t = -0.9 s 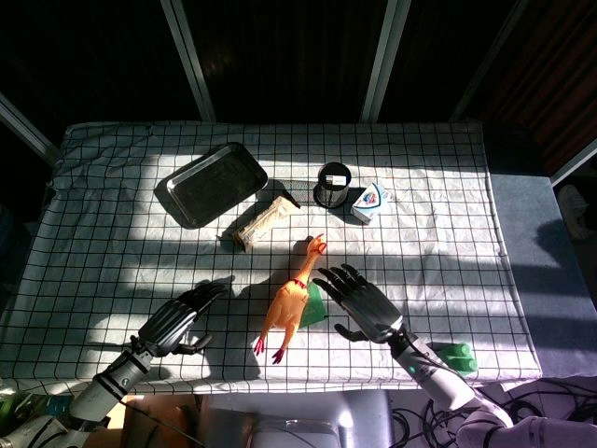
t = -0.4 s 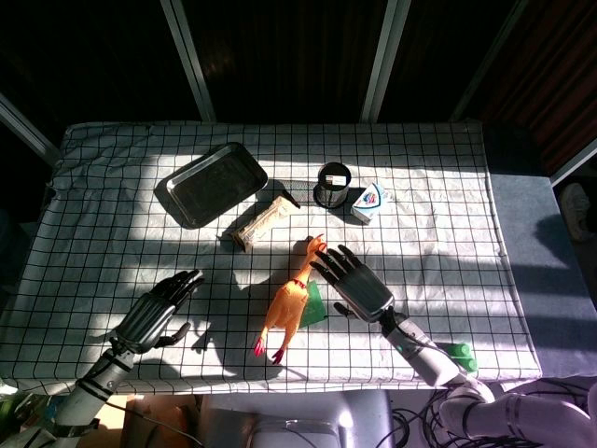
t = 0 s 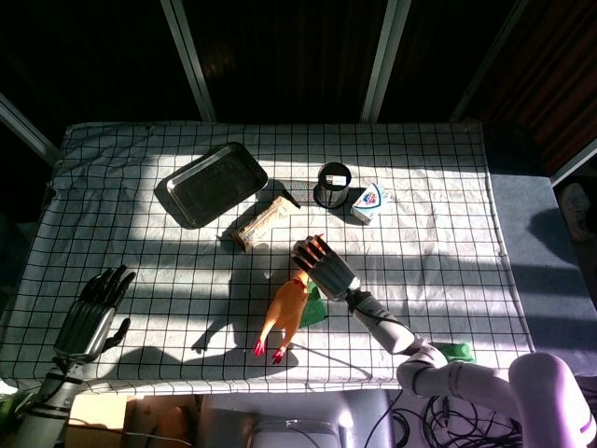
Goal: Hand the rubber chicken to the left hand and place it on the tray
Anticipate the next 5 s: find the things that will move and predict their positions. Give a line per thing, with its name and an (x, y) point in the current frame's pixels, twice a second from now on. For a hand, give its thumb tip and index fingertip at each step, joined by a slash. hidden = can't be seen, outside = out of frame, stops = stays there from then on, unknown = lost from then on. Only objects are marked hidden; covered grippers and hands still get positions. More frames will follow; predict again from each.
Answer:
orange rubber chicken: (290, 300) (289, 301) (293, 301) (297, 295) (291, 286) (268, 283) (253, 283) (244, 285) (246, 285) (248, 283) (252, 282)
left robot hand: (128, 319)/(134, 273) (119, 320)/(123, 274) (117, 321)/(120, 274) (118, 320)/(121, 273) (124, 320)/(127, 273) (180, 337)/(182, 281) (216, 331)/(217, 272) (241, 316)/(238, 256) (247, 303)/(244, 262) (250, 295)/(249, 270) (252, 302)/(250, 251)
right robot hand: (312, 284)/(292, 258) (311, 284)/(296, 266) (316, 285)/(304, 268) (327, 286)/(312, 267) (329, 282)/(314, 261) (308, 281)/(293, 259) (292, 282)/(276, 260) (282, 283)/(266, 260) (283, 282)/(268, 259) (287, 281)/(271, 257) (291, 279)/(275, 255)

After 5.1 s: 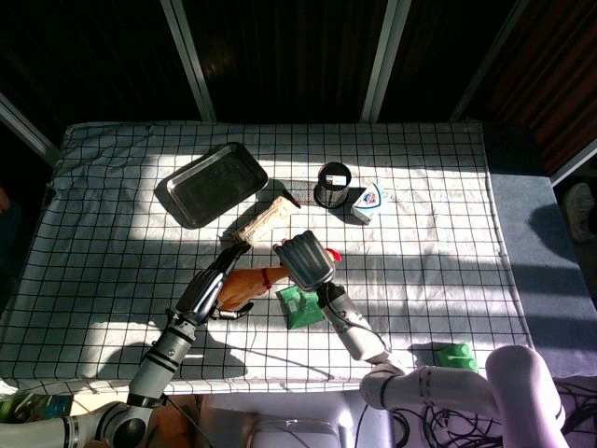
orange rubber chicken: (253, 282) (252, 278) (258, 275) (266, 267) (260, 265) (249, 274) (240, 259) (226, 213) (217, 181) stops
left robot hand: (253, 303)/(250, 246) (247, 287)/(249, 264) (242, 289)/(242, 252) (232, 290)/(231, 235) (234, 292)/(238, 243) (251, 285)/(251, 245) (242, 266)/(241, 245) (223, 222)/(218, 201) (215, 191)/(208, 166) (220, 194)/(216, 157) (225, 190)/(219, 146)
right robot hand: (292, 279)/(276, 255) (294, 277)/(278, 253) (301, 274)/(286, 250) (309, 268)/(295, 245) (301, 266)/(289, 244) (287, 271)/(274, 246) (301, 266)/(286, 225) (365, 257)/(350, 195) (413, 263)/(401, 200) (419, 269)/(406, 205) (436, 277)/(426, 212)

